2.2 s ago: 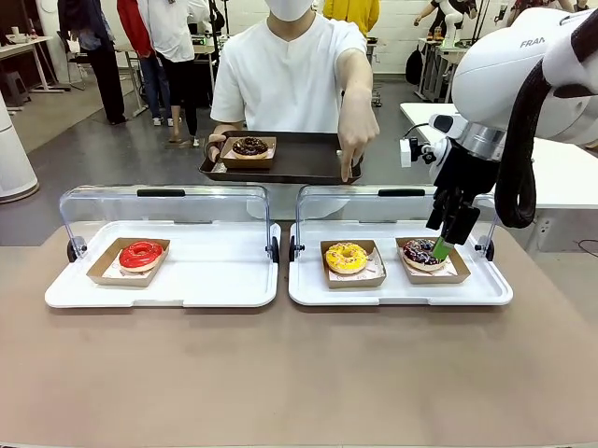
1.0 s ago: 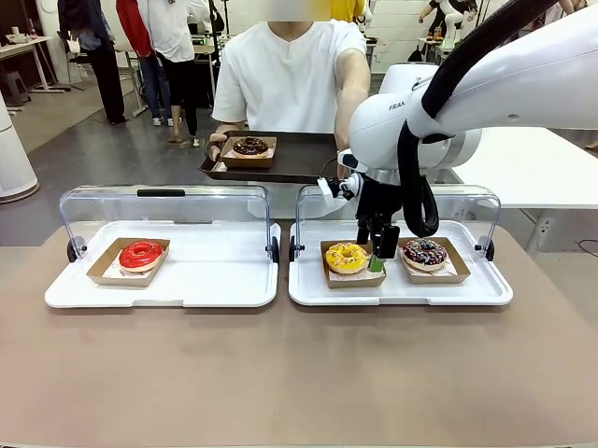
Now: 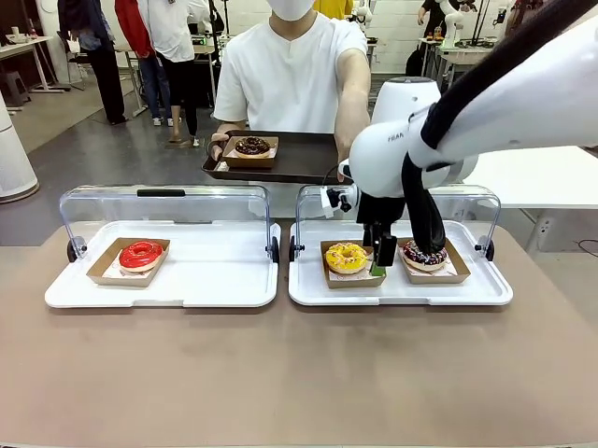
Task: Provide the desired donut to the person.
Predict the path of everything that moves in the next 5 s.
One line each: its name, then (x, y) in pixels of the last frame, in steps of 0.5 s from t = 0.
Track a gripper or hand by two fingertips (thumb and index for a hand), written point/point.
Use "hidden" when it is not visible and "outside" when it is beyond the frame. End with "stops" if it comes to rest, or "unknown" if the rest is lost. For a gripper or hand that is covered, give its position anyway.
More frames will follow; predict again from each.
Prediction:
yellow donut in a paper box: (352, 263) (352, 263) (352, 263) (352, 263) (352, 263) (352, 263) (352, 263) (351, 264) (349, 267) (345, 272) (352, 242)
hand on the right: (353, 162)/(341, 181) (355, 162)/(342, 180) (356, 163)/(343, 179) (355, 164)/(342, 180) (354, 164)/(341, 181) (354, 164)/(340, 181) (354, 164)/(341, 181) (336, 142)/(342, 147) (351, 142)/(354, 158) (356, 137)/(360, 155) (357, 135)/(360, 153)
robot's right gripper: (369, 247)/(376, 275) (377, 259)/(384, 288) (375, 260)/(384, 287) (372, 262)/(381, 289) (370, 265)/(379, 292) (370, 273)/(377, 294) (371, 280)/(375, 292) (372, 285)/(373, 286) (371, 284)/(371, 284) (369, 285)/(369, 285) (375, 259)/(376, 259)

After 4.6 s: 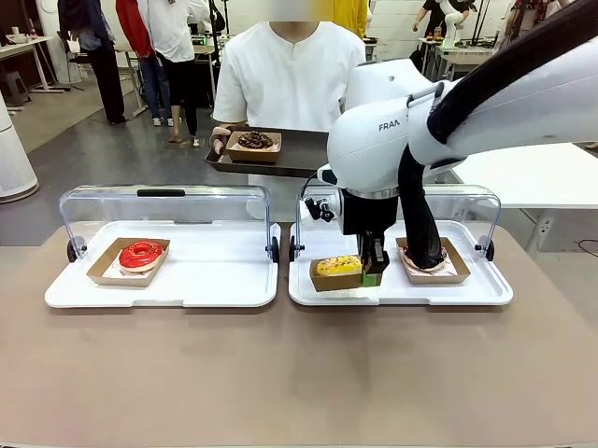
yellow donut in a paper box: (344, 273) (354, 234) (358, 218) (359, 218) (359, 218) (359, 218) (359, 218) (339, 150) (345, 134) (346, 138) (340, 145)
black serving tray: (287, 153) (287, 151) (285, 149) (284, 156) (284, 167) stops
chocolate donut in a paper box: (254, 147) (254, 145) (254, 142) (249, 149) (245, 161) stops
hand on the left: (230, 133)/(219, 153) (226, 132)/(219, 152) (223, 130)/(217, 150) (214, 136)/(209, 159) (206, 146)/(202, 168) stops
hand on the right: (357, 136)/(361, 154) (358, 134)/(360, 153) (355, 132)/(358, 151) (361, 138)/(364, 159) (372, 148)/(370, 169) (378, 150)/(372, 171) stops
robot's right gripper: (369, 284)/(369, 285) (379, 250)/(379, 250) (388, 234)/(388, 234) (388, 234)/(388, 234) (388, 234)/(388, 234) (388, 234)/(388, 234) (388, 234)/(388, 234) (369, 165)/(369, 166) (369, 137)/(369, 137) (371, 154)/(371, 154) (357, 161)/(357, 162)

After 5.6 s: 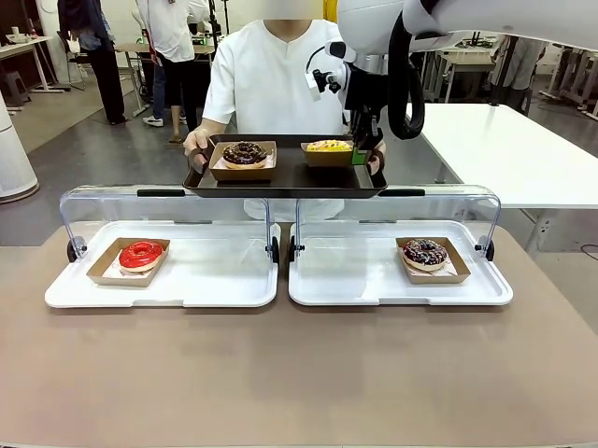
yellow donut in a paper box: (332, 153) (335, 158) (335, 162) (334, 163) (332, 163) (332, 163) (330, 162) (347, 152) (369, 140) (391, 129) (442, 117)
black serving tray: (285, 167) (285, 169) (284, 169) (283, 169) (282, 170) (281, 170) (279, 168) (298, 160) (323, 149) (348, 139) (417, 130)
chocolate donut in a paper box: (243, 161) (243, 162) (242, 162) (241, 163) (240, 164) (238, 164) (237, 162) (261, 154) (292, 145) (322, 136) (399, 130)
hand on the left: (205, 145)/(201, 166) (205, 146)/(201, 167) (204, 147)/(200, 167) (202, 147)/(199, 167) (200, 149)/(198, 169) (199, 149)/(196, 169) (198, 147)/(194, 167) (219, 142)/(218, 161) (246, 136)/(248, 154) (274, 130)/(278, 147) (357, 129)/(368, 144)
hand on the right: (381, 147)/(373, 168) (381, 150)/(374, 170) (380, 150)/(373, 171) (379, 151)/(371, 171) (375, 150)/(369, 171) (367, 148)/(369, 171) (363, 146)/(367, 169) (375, 135)/(381, 157) (391, 123)/(399, 141) (407, 110)/(417, 126) (424, 102)/(440, 106)
robot's right gripper: (357, 162)/(357, 162) (358, 170)/(358, 171) (350, 157)/(356, 175) (348, 156)/(354, 174) (348, 153)/(356, 174) (372, 147)/(384, 171) (409, 171)/(422, 203) (407, 168)/(420, 200) (407, 168)/(420, 200) (407, 160)/(420, 192) (462, 125)/(480, 158)

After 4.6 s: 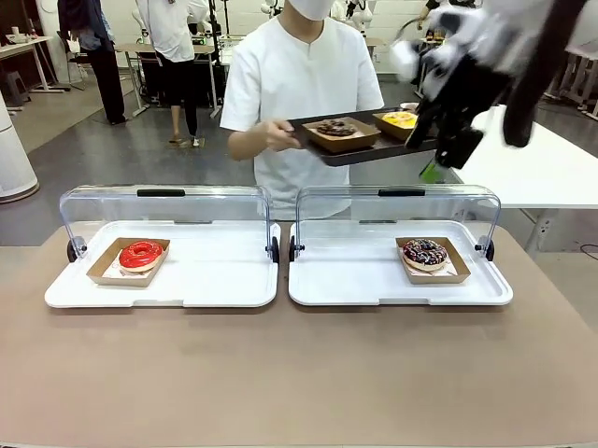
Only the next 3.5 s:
yellow donut in a paper box: (403, 125) (451, 115) (463, 109) (475, 123) (488, 135) (499, 146) (503, 149) (503, 149)
black serving tray: (365, 136) (430, 128) (466, 123) (491, 136) (505, 150) (514, 160) stops
chocolate donut in a paper box: (340, 133) (414, 129) (468, 125) (500, 141) (516, 156) (525, 167) stops
hand on the left: (292, 128)/(299, 147) (373, 130)/(385, 144) (447, 132)/(456, 141) (495, 150)/(505, 157) (518, 167)/(528, 176) (532, 178)/(542, 188) stops
hand on the right: (411, 105)/(426, 119) (427, 102)/(444, 103) (427, 96)/(446, 97) (440, 112)/(455, 114) (453, 124)/(467, 126) (464, 133)/(478, 136) (468, 136)/(483, 139) (468, 136)/(483, 139)
robot's right gripper: (412, 149)/(425, 181) (475, 135)/(495, 168) (542, 180)/(563, 204) (550, 175)/(571, 199) stops

